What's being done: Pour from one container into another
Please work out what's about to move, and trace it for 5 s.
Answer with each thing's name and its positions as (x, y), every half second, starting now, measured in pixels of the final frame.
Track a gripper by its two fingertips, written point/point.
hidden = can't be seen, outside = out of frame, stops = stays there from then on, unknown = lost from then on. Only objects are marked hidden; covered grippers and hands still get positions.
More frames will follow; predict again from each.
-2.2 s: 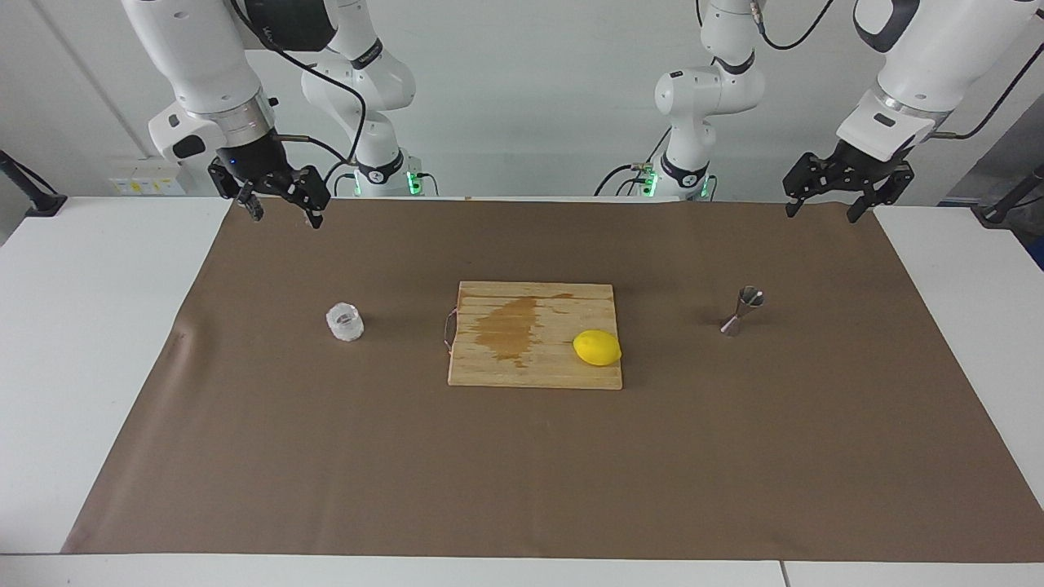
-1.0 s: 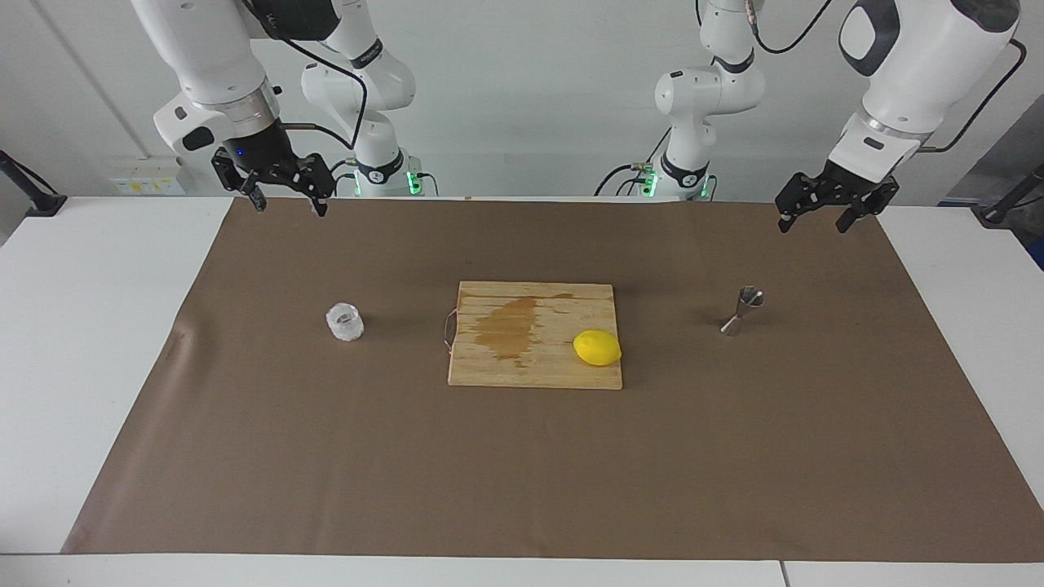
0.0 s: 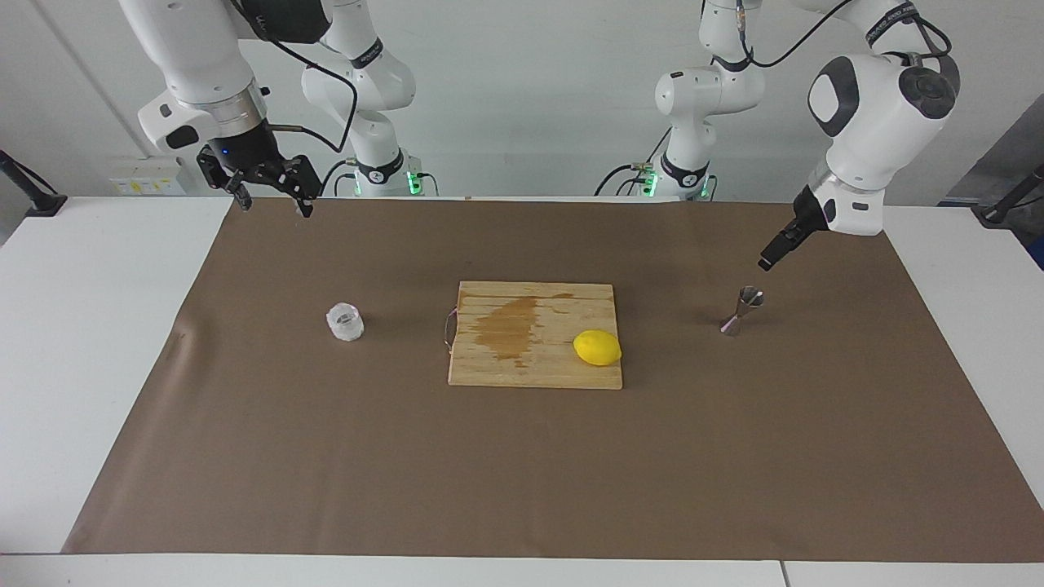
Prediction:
robot's left gripper: (761, 278)/(779, 250) (762, 305)/(768, 273) (756, 316)/(758, 284) (751, 321)/(753, 289) (744, 322)/(746, 291) (745, 324)/(747, 292) (744, 322)/(745, 297) stops

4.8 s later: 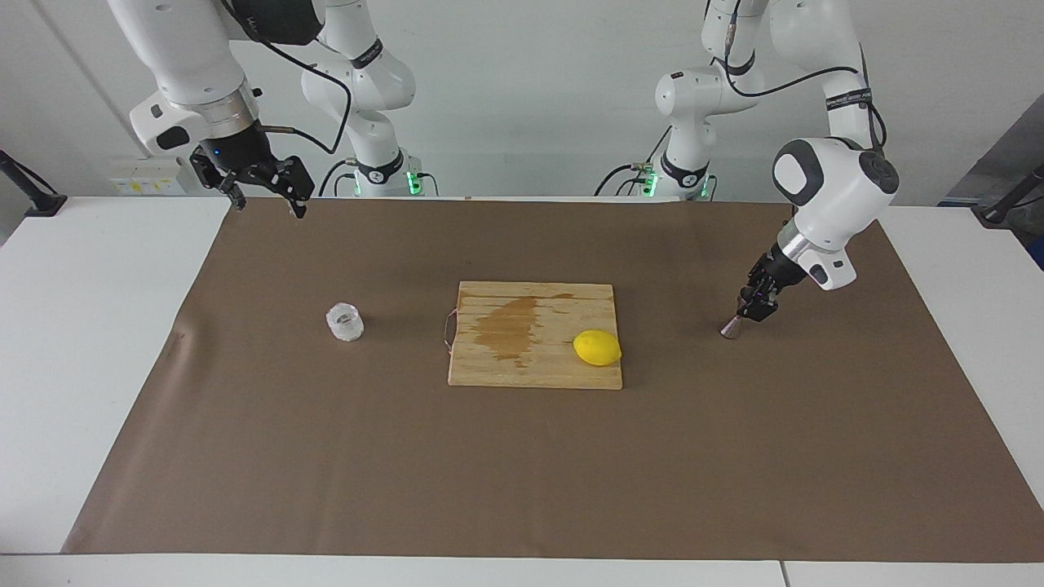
metal jigger: (742, 313) (742, 313) (732, 308) (707, 297) (646, 287) (589, 282) (522, 298) (509, 305) stops
robot's left gripper: (743, 319)/(744, 304) (743, 318)/(744, 305) (748, 311)/(750, 299) (731, 298)/(732, 284) (659, 293)/(661, 277) (582, 284)/(586, 269) (518, 309)/(522, 294) (508, 315)/(511, 300) stops

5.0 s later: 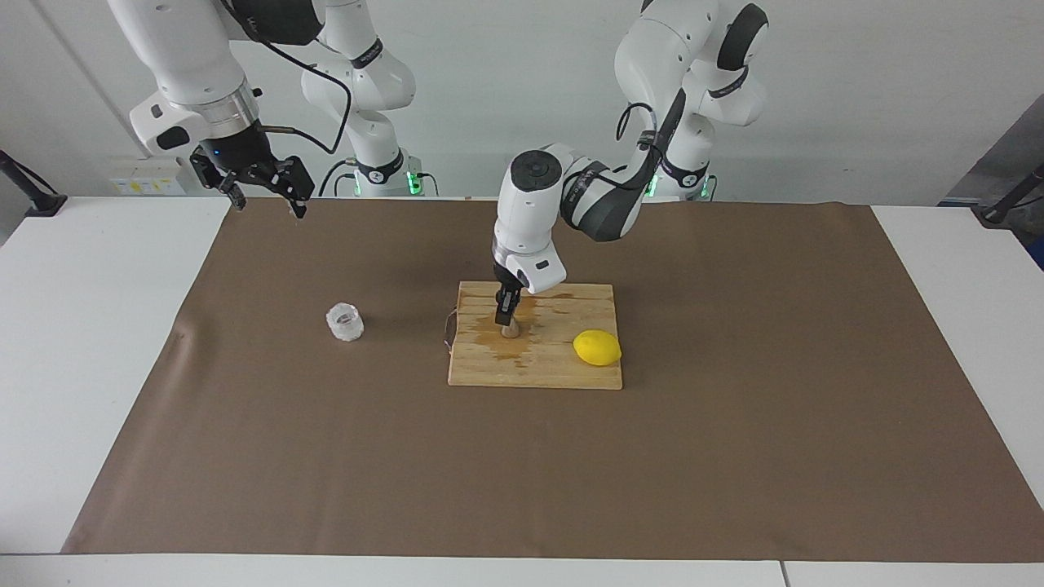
robot's left gripper: (504, 319)/(507, 305) (504, 323)/(509, 303) (507, 326)/(517, 290) (537, 303)/(549, 267) (594, 298)/(615, 263) (672, 296)/(702, 266) (737, 272)/(781, 256) (774, 257)/(827, 254) (793, 228)/(849, 229) (797, 209)/(854, 210) (791, 212)/(848, 213)
robot's right gripper: (244, 206)/(300, 213) (244, 206)/(300, 213) (244, 206)/(300, 213) (244, 206)/(301, 213) (247, 219)/(307, 213) (266, 256)/(316, 230) (300, 290)/(328, 254) (325, 313)/(338, 276) (324, 332)/(334, 295) (333, 336)/(342, 300) (341, 344)/(348, 308)

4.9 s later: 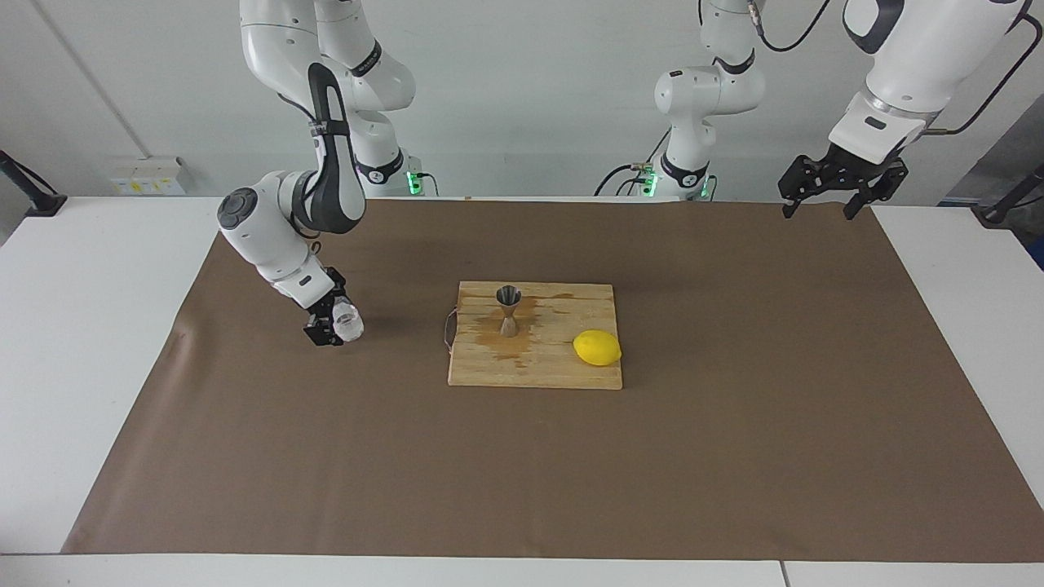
small clear glass: (344, 321) (344, 321) (344, 321) (346, 321) (351, 323) (392, 307) (435, 295) (468, 295) (477, 299) stops
robot's right gripper: (340, 343)/(348, 307) (344, 345)/(352, 309) (347, 343)/(353, 314) (349, 340)/(353, 320) (356, 342)/(361, 322) (391, 331)/(397, 310) (428, 315)/(433, 293) (460, 317)/(463, 296) (473, 320)/(473, 300) stops

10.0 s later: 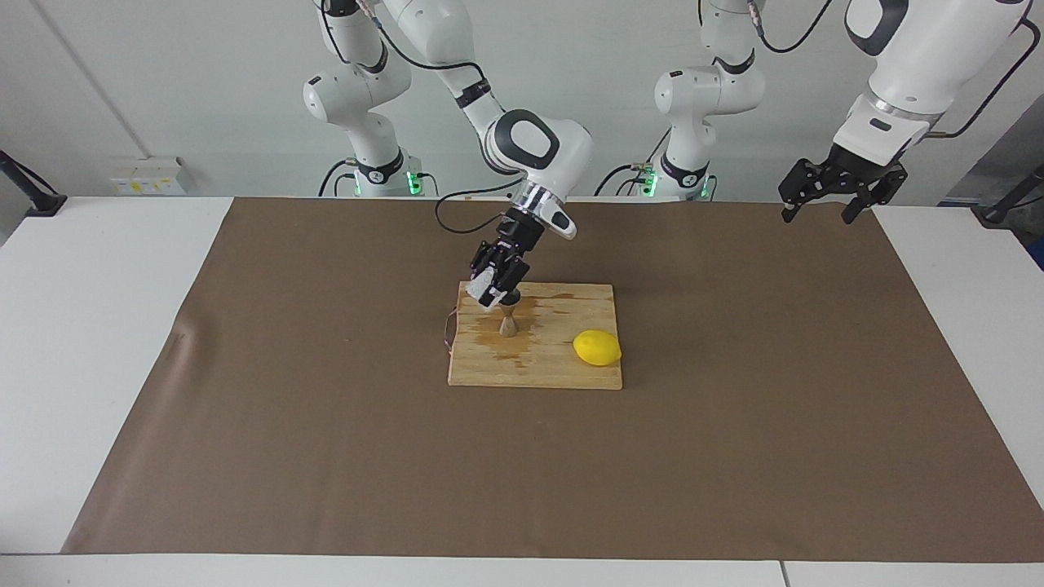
small clear glass: (485, 289) (486, 287) (487, 286) (490, 284) (493, 284) (494, 285) (489, 286) (483, 283) (481, 282) (437, 297) (399, 307)
robot's right gripper: (484, 305)/(472, 297) (485, 305)/(473, 297) (486, 303)/(474, 295) (490, 302)/(477, 294) (497, 300)/(481, 293) (497, 301)/(480, 295) (495, 302)/(478, 296) (485, 297)/(471, 291) (473, 302)/(465, 294) (424, 314)/(425, 303) (387, 322)/(395, 306)

